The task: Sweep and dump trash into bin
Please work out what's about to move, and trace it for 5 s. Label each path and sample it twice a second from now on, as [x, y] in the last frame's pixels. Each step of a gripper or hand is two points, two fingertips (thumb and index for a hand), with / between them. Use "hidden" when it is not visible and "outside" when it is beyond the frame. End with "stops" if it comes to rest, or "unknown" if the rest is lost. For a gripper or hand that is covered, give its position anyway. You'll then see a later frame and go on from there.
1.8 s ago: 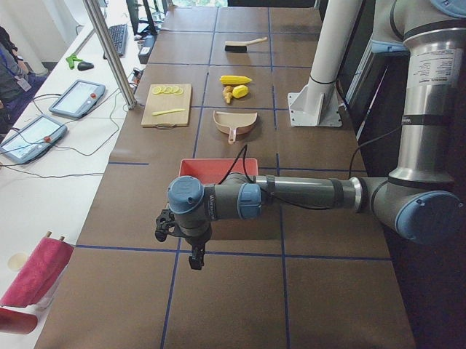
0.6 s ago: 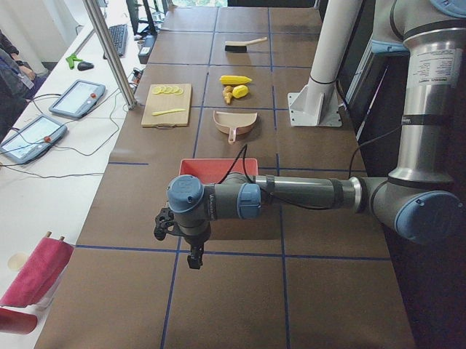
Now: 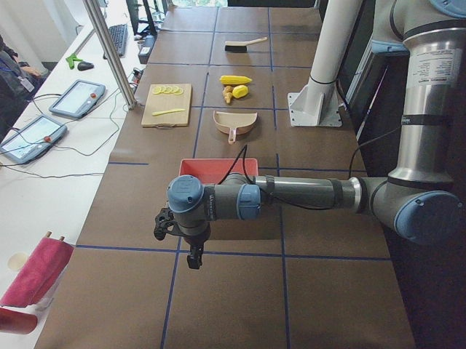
hand on the right: [35, 72]/[42, 74] [34, 70]/[40, 72] [33, 69]/[39, 71] [32, 68]/[38, 70] [32, 68]/[38, 71] [29, 68]/[35, 70] [25, 67]/[30, 70] [28, 72]/[33, 74] [31, 76]/[36, 79] [35, 76]/[41, 79] [41, 73]/[47, 74]
robot's left gripper: [200, 264]/[206, 237] [194, 259]/[202, 233] [185, 240]/[198, 218] [192, 194]/[207, 177] [199, 161]/[216, 148] [210, 142]/[228, 132] [217, 124]/[235, 117] [221, 122]/[239, 118] [220, 129]/[239, 128] [224, 129]/[242, 129] [226, 133]/[243, 133]

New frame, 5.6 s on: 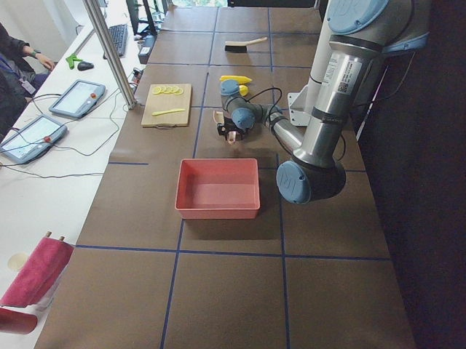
robot's left gripper: [227, 139]/[242, 138] [231, 142]/[239, 141] [232, 140]/[238, 139] [231, 137]/[237, 137] [232, 135]/[238, 135] [231, 135]/[237, 135] [230, 135]/[237, 135] [230, 135]/[236, 135] [230, 135]/[236, 135] [228, 133]/[235, 133] [222, 132]/[229, 132]
robot's right gripper: [234, 8]/[234, 3] [232, 8]/[233, 3] [227, 9]/[228, 4] [228, 15]/[228, 9] [234, 28]/[236, 22] [244, 35]/[247, 29] [252, 46]/[254, 39] [256, 49]/[257, 41] [257, 48]/[258, 43] stops

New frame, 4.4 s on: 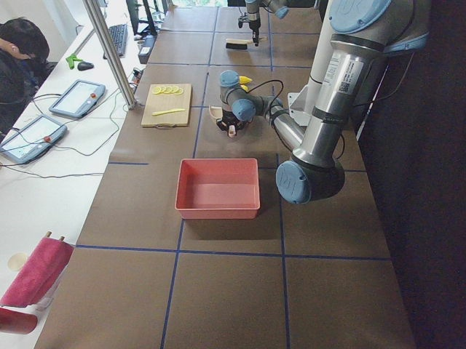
hand brush with black bristles: [242, 43] [241, 43] [240, 44] [239, 44] [239, 46] [239, 53] [239, 60] [240, 62] [241, 64] [242, 65] [242, 70]
robot's right gripper: [258, 47]/[258, 44] [257, 45]/[258, 43] [257, 46]/[257, 44] [256, 47]/[256, 46] [254, 51]/[254, 49] [257, 57]/[257, 55] [257, 62]/[257, 59] [259, 65]/[258, 62] [259, 65]/[259, 63] [260, 66]/[259, 63] [260, 70]/[260, 67]

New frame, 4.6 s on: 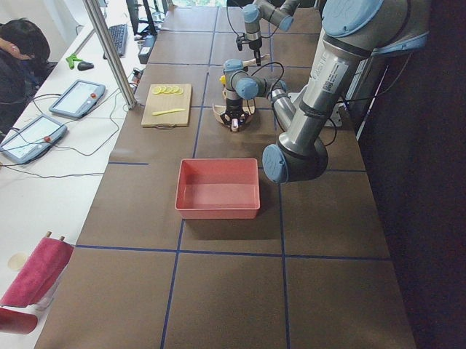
hand brush with black bristles: [242, 65] [242, 71] [242, 78] [242, 83] [241, 88] [240, 92] [239, 96] [238, 98] [236, 97] [233, 96] [231, 95]
yellow toy corn cob: [235, 80] [235, 83] [236, 87] [236, 92] [237, 98] [237, 102] [236, 105] [235, 108] stops
robot's right gripper: [261, 67]/[260, 64] [259, 72]/[258, 70] [260, 78]/[260, 75] [261, 84]/[261, 81] [262, 88]/[262, 85] [261, 94]/[261, 91] [261, 97]/[261, 94] [261, 102]/[261, 99] [261, 102]/[260, 99] [257, 99]/[257, 96] [255, 97]/[254, 94]

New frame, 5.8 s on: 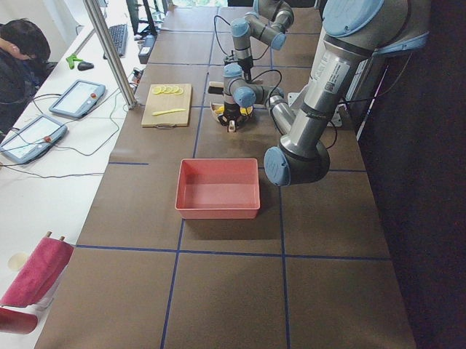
beige dustpan: [232, 113] [231, 110] [231, 107] [230, 104] [224, 102] [219, 100] [216, 113] [214, 132] [212, 152] [209, 170] [210, 178]
hand brush with black bristles: [226, 89] [225, 79] [223, 69] [222, 59] [228, 47] [234, 35] [235, 30] [234, 29] stops
yellow toy corn cob: [231, 110] [230, 107] [230, 105] [228, 102] [222, 100] [215, 98] [211, 111] [208, 131] [204, 151] [201, 170] [201, 178]
yellow lumpy toy potato: [245, 109] hidden hidden hidden hidden [232, 95] [232, 107] [232, 126] [232, 145] [230, 164] [231, 171]
tan toy ginger root: hidden hidden hidden hidden hidden [208, 94] [206, 107] [203, 126] [201, 143] hidden [198, 176]
robot's left gripper: [229, 131]/[235, 131] [232, 130]/[238, 130] [233, 125]/[239, 124] [228, 123]/[234, 122] [220, 123]/[226, 122] [218, 120]/[225, 119] [221, 129]/[229, 128] [219, 152]/[227, 152] [212, 181]/[221, 180] [212, 202]/[221, 201] [211, 212]/[220, 211]
robot's right gripper: [251, 92]/[251, 89] [247, 81]/[247, 79] [243, 76]/[243, 74] [243, 60]/[244, 58] [251, 42]/[251, 39] [255, 33]/[254, 31] [255, 33]/[254, 30] [253, 31]/[253, 28] stops

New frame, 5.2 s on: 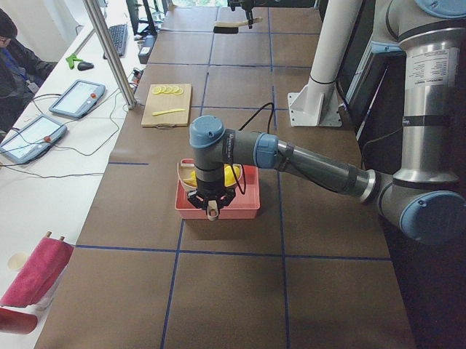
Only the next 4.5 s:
beige dustpan: [210, 181] [207, 188] [205, 193] [205, 194] [206, 194] [206, 194] [207, 192] [207, 189] [211, 174] [214, 162]
hand brush with black bristles: [232, 26] [235, 26] [237, 26] [237, 27] [238, 28] [238, 29] [237, 33] [236, 37] [237, 39] [238, 40]
yellow lumpy toy potato: [231, 174] [228, 181] [228, 186] [235, 187] [241, 188] stops
tan toy ginger root: [198, 176] hidden hidden hidden hidden hidden hidden [197, 206] stops
hand on the left: outside outside outside outside outside [20, 105]/[22, 110] [20, 104]/[22, 110] [19, 103]/[22, 110] [12, 106]/[15, 112] [7, 108]/[10, 113]
robot's left gripper: [207, 216]/[216, 215] [200, 221]/[210, 221] [199, 218]/[209, 218] [198, 215]/[209, 216] [199, 215]/[209, 216] [199, 214]/[209, 215] [198, 211]/[208, 212] [199, 207]/[209, 208] [206, 194]/[215, 194] [208, 182]/[217, 182]
robot's right gripper: [251, 29]/[251, 26] [254, 28]/[253, 25] [256, 28]/[256, 26] [256, 30]/[255, 28] [256, 30]/[255, 28] [256, 31]/[255, 28] [253, 37]/[253, 35] [254, 41]/[254, 39] stops

